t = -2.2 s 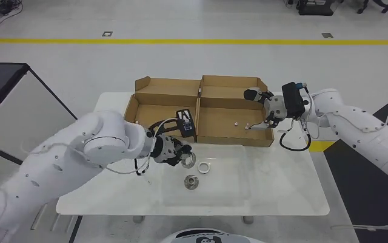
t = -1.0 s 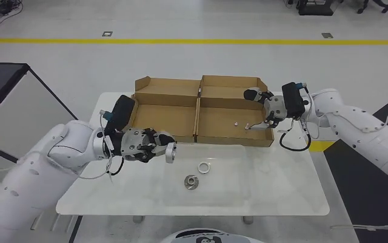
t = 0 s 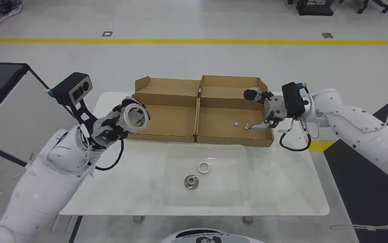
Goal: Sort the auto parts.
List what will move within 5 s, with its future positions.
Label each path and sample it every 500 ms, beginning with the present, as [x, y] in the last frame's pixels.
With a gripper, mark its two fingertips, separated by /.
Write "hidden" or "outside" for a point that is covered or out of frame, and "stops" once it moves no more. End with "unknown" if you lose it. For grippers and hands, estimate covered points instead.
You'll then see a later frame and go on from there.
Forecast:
silver metal ring: [135, 118] [105, 110] [75, 102] [72, 101] [115, 114] [92, 107] [111, 96] [129, 84] [180, 90] [186, 86] [184, 94]
robot's left gripper: [145, 108]/[144, 109] [147, 112]/[147, 112] [89, 91]/[88, 92] [86, 91]/[85, 91] [126, 105]/[125, 106] [105, 97]/[104, 97] [105, 97]/[104, 97] [137, 79]/[137, 80] [188, 88]/[188, 88] [184, 86]/[184, 86] [179, 94]/[180, 94]

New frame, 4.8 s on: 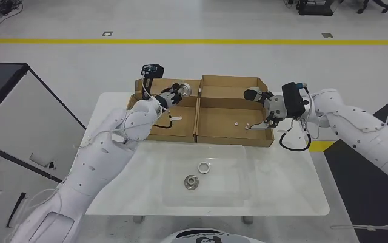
silver metal ring: [186, 90] [182, 100] [178, 111] [177, 116] [177, 119] [176, 121] hidden hidden hidden [176, 121] [176, 121]
robot's left gripper: [182, 90]/[182, 90] [175, 101]/[175, 101] [173, 111]/[173, 111] [173, 116]/[173, 117] [169, 118]/[178, 120] [168, 109]/[186, 115] [168, 110]/[198, 123] [176, 124]/[208, 142] [178, 128]/[211, 145] [175, 140]/[207, 159] [183, 148]/[212, 168]

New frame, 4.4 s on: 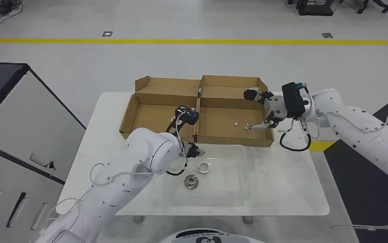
silver metal ring: [204, 168] [204, 168] [204, 168] [204, 168] [204, 168] [202, 168] [201, 169] [201, 163] [203, 152] [201, 142] [182, 132]
robot's left gripper: [172, 137]/[205, 155] [182, 146]/[212, 167] [187, 157]/[205, 169] [191, 162]/[205, 172] [193, 162]/[205, 171] [192, 164]/[202, 171] [191, 165]/[201, 172] [197, 161]/[197, 162] [197, 150]/[198, 150] [194, 140]/[195, 140] [191, 133]/[191, 133]

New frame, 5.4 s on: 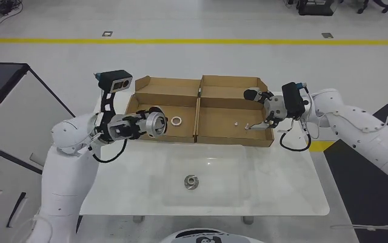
silver metal ring: [156, 125] [137, 123] [137, 123] [137, 123] [137, 123] [137, 123] [137, 123] [136, 122] [115, 111] [133, 124] [120, 129]
robot's left gripper: [167, 121]/[166, 121] [150, 119]/[149, 119] [150, 119]/[149, 119] [150, 119]/[149, 119] [150, 119]/[149, 119] [150, 119]/[149, 119] [150, 119]/[149, 119] [149, 117]/[149, 118] [128, 106]/[127, 106] [153, 121]/[153, 121] [127, 124]/[126, 125]

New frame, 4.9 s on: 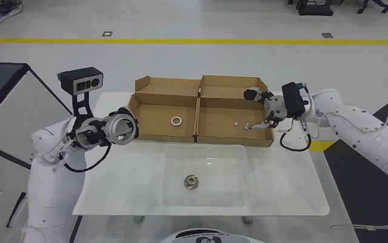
silver metal ring: [121, 129] [115, 126] [110, 123] [104, 120] [88, 117] [98, 113] [150, 99] [196, 102] [191, 90] [182, 94] [173, 98]
robot's left gripper: [136, 123]/[135, 124] [88, 126]/[86, 127] [116, 124]/[115, 125] [121, 114]/[120, 114] [107, 110]/[106, 110] [107, 110]/[106, 110] [171, 96]/[170, 96] [199, 100]/[199, 100] [191, 89]/[192, 89] [185, 87]/[185, 87] [173, 97]/[173, 97]

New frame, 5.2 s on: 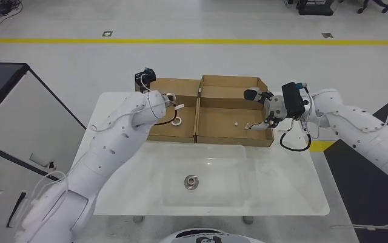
silver metal ring: [170, 99] hidden hidden hidden hidden hidden [159, 120] [159, 120] [159, 120] hidden hidden
robot's left gripper: [165, 101]/[166, 101] [158, 108]/[159, 108] [157, 114]/[157, 114] [155, 118]/[156, 118] [153, 120]/[161, 119] [149, 116]/[162, 113] [142, 108]/[174, 105] [143, 106]/[176, 105] [152, 96]/[185, 112] [167, 109]/[189, 140] [177, 126]/[196, 159]

